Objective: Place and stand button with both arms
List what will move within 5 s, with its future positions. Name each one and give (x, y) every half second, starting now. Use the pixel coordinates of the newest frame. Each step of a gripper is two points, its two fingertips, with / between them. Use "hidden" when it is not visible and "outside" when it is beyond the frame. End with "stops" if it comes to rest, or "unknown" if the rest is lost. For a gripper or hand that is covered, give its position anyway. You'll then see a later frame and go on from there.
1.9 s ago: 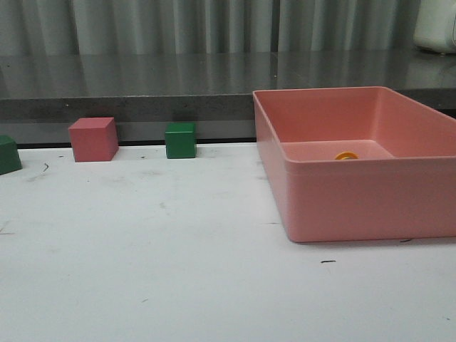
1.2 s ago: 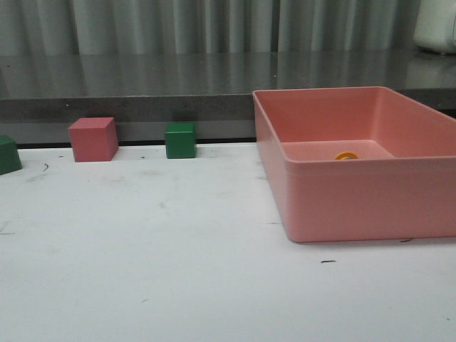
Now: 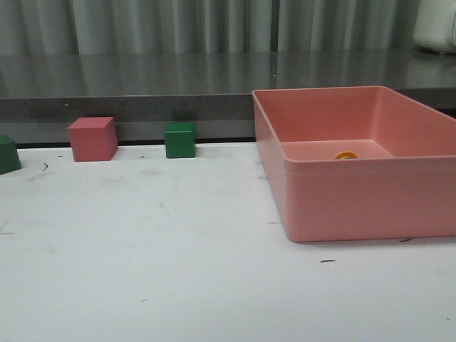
yellow-capped push button: (354, 177) (354, 177) (354, 177) (354, 177) (354, 177) (354, 177) (363, 161) (313, 82) (161, 78) (131, 172) (141, 209)
robot's right gripper: outside outside outside (373, 82)/(434, 86) (347, 157)/(400, 160) (333, 178)/(379, 181) (344, 181)/(373, 183) (312, 81)/(342, 83) (131, 80)/(167, 86) (105, 180)/(141, 183) (124, 217)/(157, 218)

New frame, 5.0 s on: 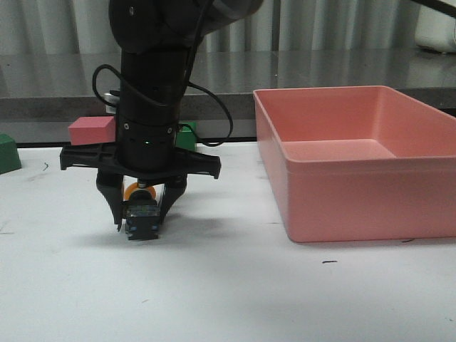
robot's left gripper: outside outside outside outside outside outside outside outside outside outside/(40, 3) (102, 139)/(163, 133)
robot's right gripper: (124, 217)/(157, 218) (129, 219)/(161, 219) (116, 197)/(162, 198) (136, 168)/(136, 168) (113, 83)/(113, 83) outside outside outside outside stops

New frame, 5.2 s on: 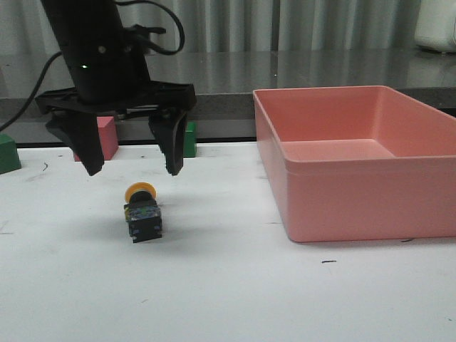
yellow-capped push button: (143, 212) (143, 212) (143, 212) (118, 183) (93, 153) (64, 104) (76, 108) (109, 156) (121, 190) (117, 198) (112, 204)
robot's left gripper: (109, 170)/(170, 168) (109, 208)/(167, 202) (116, 220)/(171, 212) (130, 219)/(155, 216) (103, 163)/(128, 163) (48, 74)/(74, 73) (79, 92)/(99, 94) (117, 159)/(135, 162) (127, 185)/(144, 190) (123, 191)/(140, 197) (121, 193)/(139, 200)

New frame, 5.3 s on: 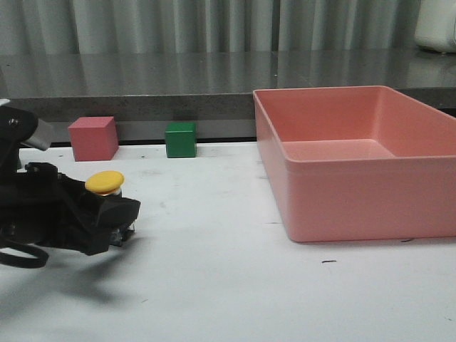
robot's left gripper: (113, 202)/(137, 212) (108, 209)/(137, 221) (105, 168)/(136, 181) (67, 77)/(105, 86) outside outside outside outside outside outside outside

